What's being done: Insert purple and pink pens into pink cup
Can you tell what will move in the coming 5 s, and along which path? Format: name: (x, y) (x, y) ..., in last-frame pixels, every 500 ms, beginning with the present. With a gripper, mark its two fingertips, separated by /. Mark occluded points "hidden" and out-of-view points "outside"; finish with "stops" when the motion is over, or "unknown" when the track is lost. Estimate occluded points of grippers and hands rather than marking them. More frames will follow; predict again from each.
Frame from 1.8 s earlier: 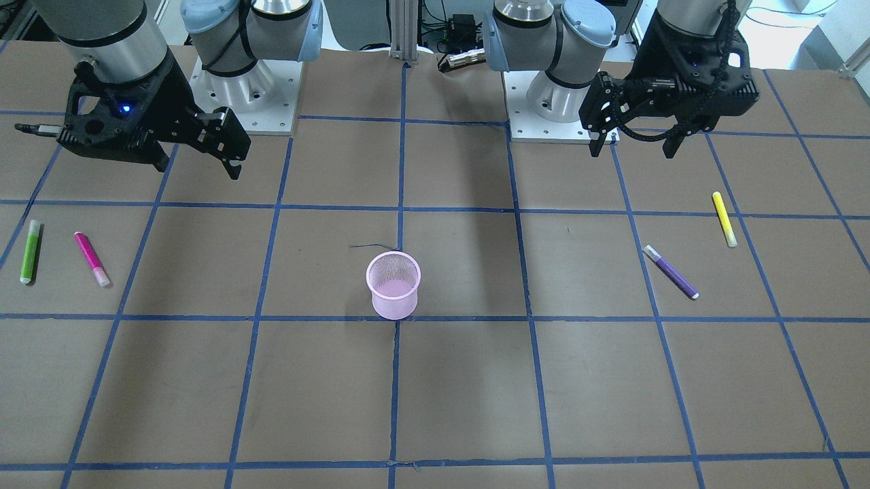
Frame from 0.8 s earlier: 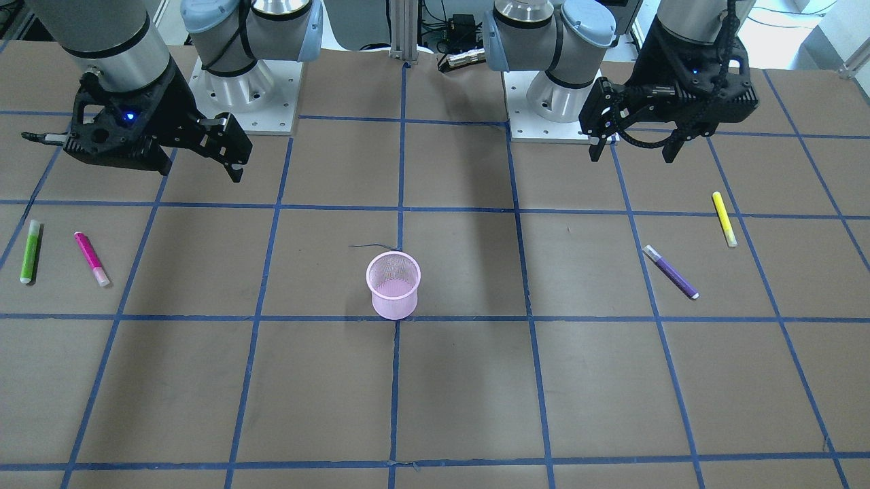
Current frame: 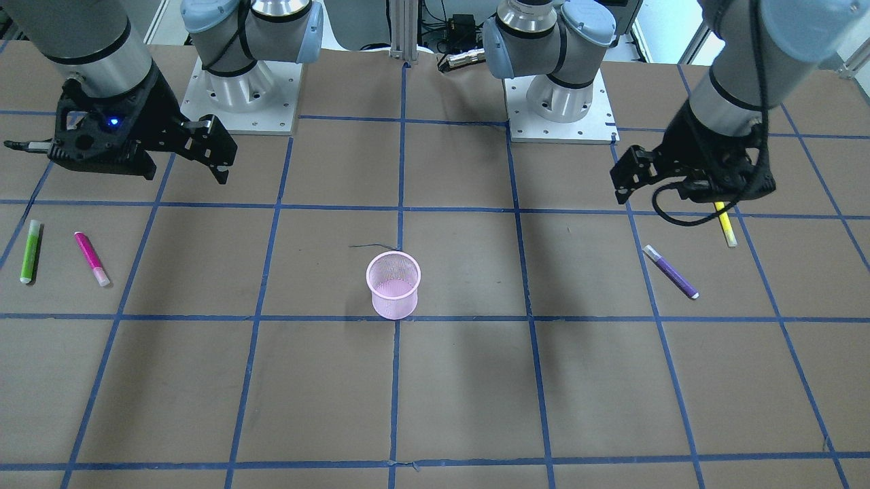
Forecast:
pink pen: (91, 258) (91, 258) (91, 258) (91, 258) (91, 258) (91, 258) (89, 256) (87, 253) (98, 251) (121, 251) (143, 250)
robot's left gripper: (676, 195)/(619, 199) (712, 233)/(671, 248) (732, 269)/(696, 287) (742, 273)/(710, 293) (726, 271)/(706, 298) (715, 275)/(696, 307) (702, 278)/(680, 304) (704, 274)/(683, 299) (699, 278)/(682, 300) (690, 288)/(683, 296) (694, 292)/(689, 297)
robot's right gripper: (221, 179)/(155, 175) (137, 183)/(71, 196) (75, 196)/(15, 224) (78, 204)/(28, 236) (86, 219)/(42, 251) (87, 227)/(45, 257) (97, 228)/(63, 253) (86, 238)/(77, 245) (59, 227)/(51, 233) (36, 222)/(26, 228) (96, 219)/(85, 227)

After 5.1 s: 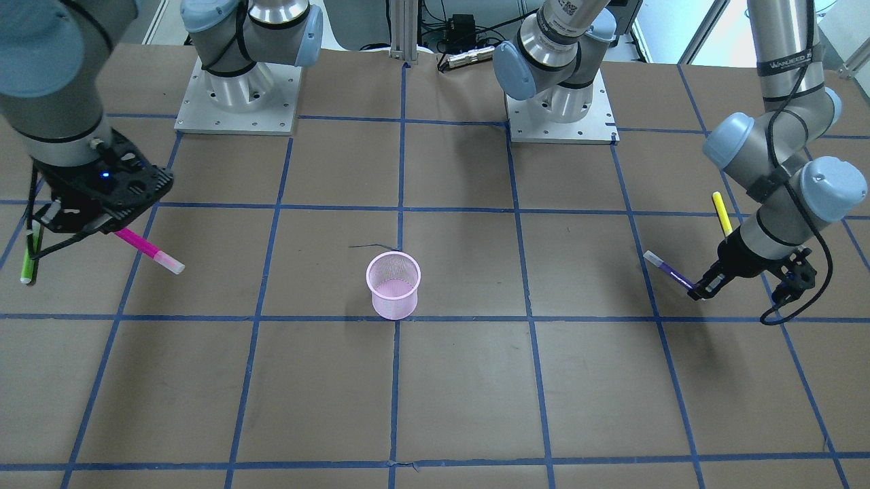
pink pen: (147, 250) (214, 249) (282, 247) (349, 246) (365, 261) (379, 277) (386, 285) stops
purple pen: (672, 273) (656, 270) (641, 267) (626, 264) (616, 263) (607, 262) (577, 259) (528, 253) (478, 247) (451, 254) (424, 261)
robot's left gripper: (696, 292)/(691, 297) (697, 295)/(691, 300) (678, 292)/(671, 296) (648, 287)/(640, 290) (634, 287)/(625, 290) (627, 287)/(619, 290) (622, 284)/(613, 287) (568, 276)/(559, 279) (483, 263)/(473, 265) (449, 268)/(439, 271) (432, 276)/(422, 279)
robot's right gripper: (116, 221)/(106, 228) (229, 222)/(221, 230) (306, 223)/(303, 231) (333, 235)/(332, 243) (352, 249)/(351, 257) (354, 253)/(354, 262) (355, 234)/(350, 275) (282, 214)/(246, 259) (224, 201)/(152, 225) (234, 202)/(162, 207) (218, 187)/(147, 186)

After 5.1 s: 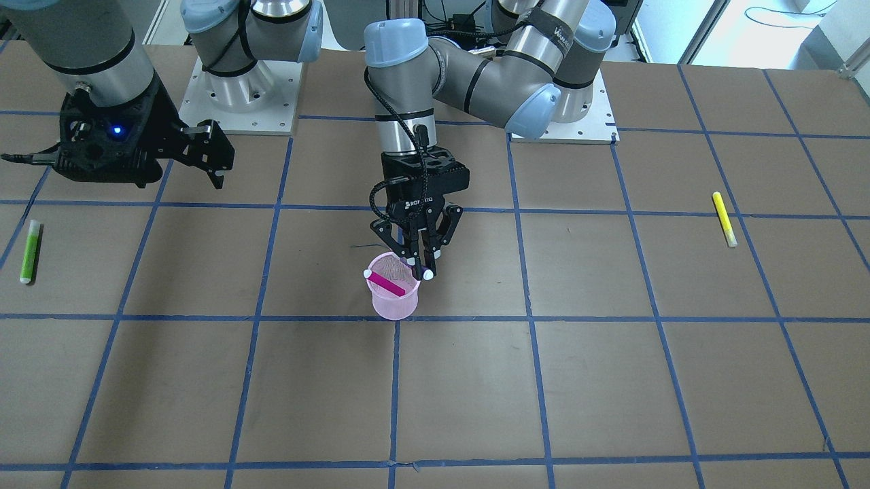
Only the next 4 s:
purple pen: (419, 262) (417, 273) (414, 283) (409, 283) (403, 283) stops
robot's left gripper: (430, 277)/(420, 280) (425, 292)/(414, 295) (429, 298)/(418, 302) (452, 287)/(407, 304) (460, 286)/(409, 306) (540, 277)/(485, 297) (624, 229)/(564, 237) (624, 165)/(558, 160) (625, 165)/(559, 158)
robot's right gripper: (219, 184)/(149, 183) (226, 181)/(158, 181) (223, 179)/(154, 179) (223, 174)/(154, 174) (221, 172)/(151, 170) (221, 171)/(151, 169) (232, 170)/(165, 166) stops

